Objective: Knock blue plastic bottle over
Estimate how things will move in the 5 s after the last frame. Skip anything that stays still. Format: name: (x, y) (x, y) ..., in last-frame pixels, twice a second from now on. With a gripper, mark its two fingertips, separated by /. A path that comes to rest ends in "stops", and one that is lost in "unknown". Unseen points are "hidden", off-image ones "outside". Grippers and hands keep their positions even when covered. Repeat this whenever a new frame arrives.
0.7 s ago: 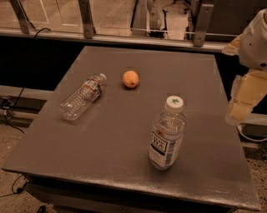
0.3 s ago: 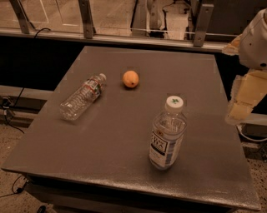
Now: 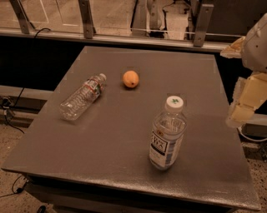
clear plastic bottle with blue and white label: (168, 134) (168, 134) (168, 134) (168, 134) (168, 134) (168, 134) (168, 134) (168, 134) (168, 134) (166, 133) (162, 128)
robot gripper with yellow fingers: (222, 54)/(231, 124) (217, 56)/(232, 129) (214, 60)/(230, 133) (213, 71)/(224, 142) (211, 94)/(214, 166) (204, 93)/(202, 163) (197, 91)/(191, 161) (188, 91)/(178, 160) (175, 94)/(168, 164) (159, 101)/(159, 162) (151, 111)/(149, 151)

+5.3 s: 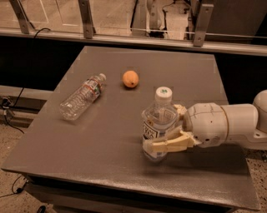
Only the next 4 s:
clear plastic bottle with blue and white label: (160, 126) (156, 109) (150, 99) (150, 99) (160, 112) (158, 112) (157, 116) (156, 122) (154, 128)
robot gripper with yellow fingers: (149, 116)/(144, 146) (144, 103)/(143, 128) (140, 95)/(142, 118) (142, 96)/(145, 118) (153, 106)/(155, 129) (152, 107)/(154, 129) (151, 104)/(155, 132) (152, 99)/(156, 137) (152, 95)/(157, 141)

